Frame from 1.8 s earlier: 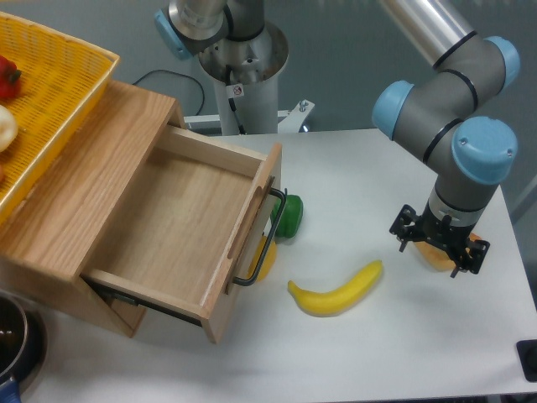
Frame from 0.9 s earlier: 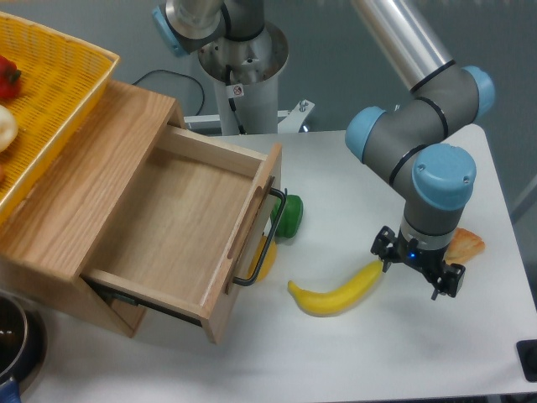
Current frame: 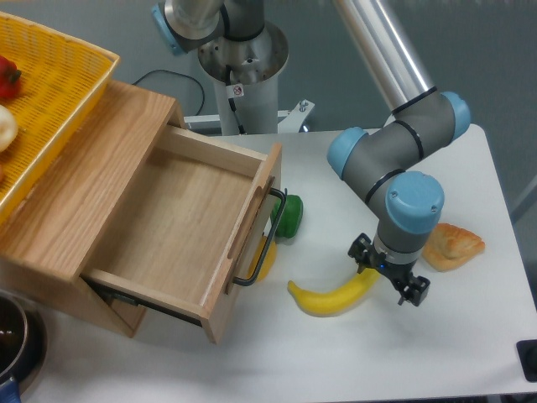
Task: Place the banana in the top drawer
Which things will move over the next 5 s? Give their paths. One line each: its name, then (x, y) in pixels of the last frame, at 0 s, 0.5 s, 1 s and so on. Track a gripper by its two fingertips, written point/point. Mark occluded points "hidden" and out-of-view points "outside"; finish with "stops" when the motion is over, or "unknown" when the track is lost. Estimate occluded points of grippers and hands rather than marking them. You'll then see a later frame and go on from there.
yellow banana: (337, 295) (337, 295) (337, 295) (337, 295) (335, 295) (331, 296) (331, 297) (350, 300) (366, 296) (352, 274) (320, 235)
gripper: (399, 300)/(360, 272) (387, 293)/(351, 265) (380, 311)/(347, 279) (341, 328)/(312, 293) (330, 328)/(305, 292) (330, 323)/(314, 297) (326, 310)/(325, 308) (343, 312)/(343, 312) (381, 308)/(381, 308) (357, 281)/(357, 281) (324, 251)/(324, 251)

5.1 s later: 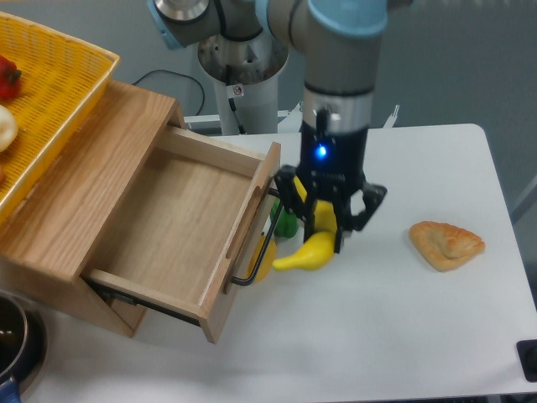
yellow banana: (316, 231) (280, 211) (237, 200) (202, 204) (190, 212) (188, 223) (186, 231) stops
gripper: (323, 246)/(323, 246) (295, 214)/(295, 214) (243, 218)/(243, 218) (203, 216)/(203, 216) (194, 224)/(194, 224) (192, 233)/(192, 233) (191, 245)/(191, 245) (188, 248)/(188, 248) (193, 251)/(183, 246) (196, 252)/(180, 245) (196, 253)/(171, 242)

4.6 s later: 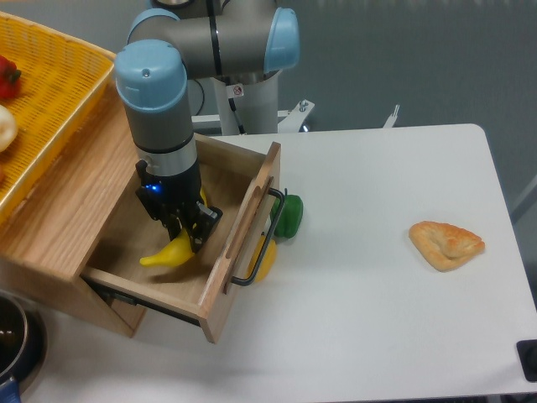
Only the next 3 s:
gripper: (196, 252)/(179, 244) (196, 254)/(170, 242) (198, 250)/(163, 235) (204, 229)/(166, 216) (234, 223)/(192, 211) (306, 221)/(248, 211) (388, 248)/(333, 231)

